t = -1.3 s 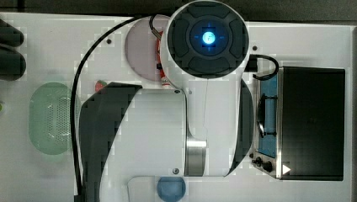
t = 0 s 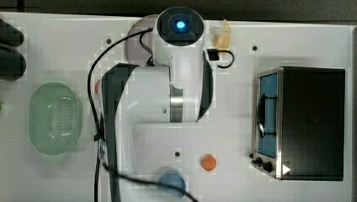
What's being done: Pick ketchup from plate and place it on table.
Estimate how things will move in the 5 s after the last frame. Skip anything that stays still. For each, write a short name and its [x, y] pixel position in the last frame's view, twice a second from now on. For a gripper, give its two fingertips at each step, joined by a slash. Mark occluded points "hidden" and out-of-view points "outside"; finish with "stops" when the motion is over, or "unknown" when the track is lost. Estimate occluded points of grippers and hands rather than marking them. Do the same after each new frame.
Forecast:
gripper: [186, 92]/[161, 76] [183, 79]/[157, 73] [183, 69]/[160, 66] [182, 69]/[161, 67] [176, 58]/[160, 57] [176, 55]/[161, 54] [185, 66]/[166, 64] [197, 77]/[176, 68] [202, 110]/[185, 100] [197, 125]/[183, 115] [199, 127]/[180, 113]

